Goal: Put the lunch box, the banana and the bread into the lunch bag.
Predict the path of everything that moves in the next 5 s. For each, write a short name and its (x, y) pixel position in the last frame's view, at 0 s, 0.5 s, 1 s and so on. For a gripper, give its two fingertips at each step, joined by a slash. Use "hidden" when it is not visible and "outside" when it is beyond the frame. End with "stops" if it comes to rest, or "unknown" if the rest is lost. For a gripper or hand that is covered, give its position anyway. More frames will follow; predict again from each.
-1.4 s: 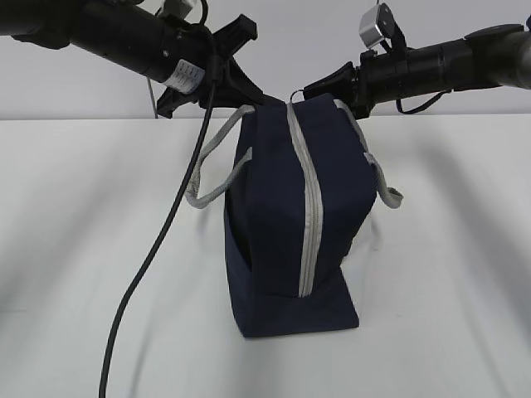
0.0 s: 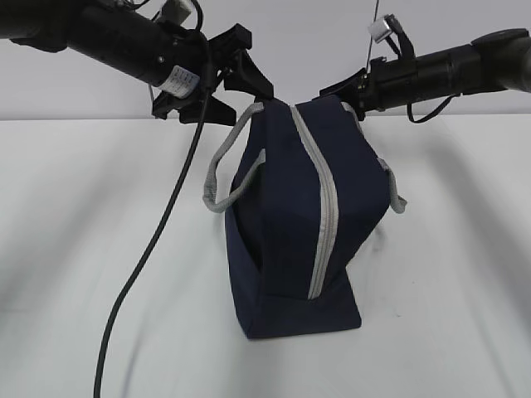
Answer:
robot's left gripper: (242, 116)/(268, 97) (182, 95)/(218, 76) (111, 118)/(156, 109) (50, 72)/(101, 69) outside/(8, 119) outside outside stops
robot's right gripper: (318, 109)/(325, 99) (354, 86)/(374, 96) (402, 66)/(436, 80) (457, 68)/(501, 82) outside outside outside stops

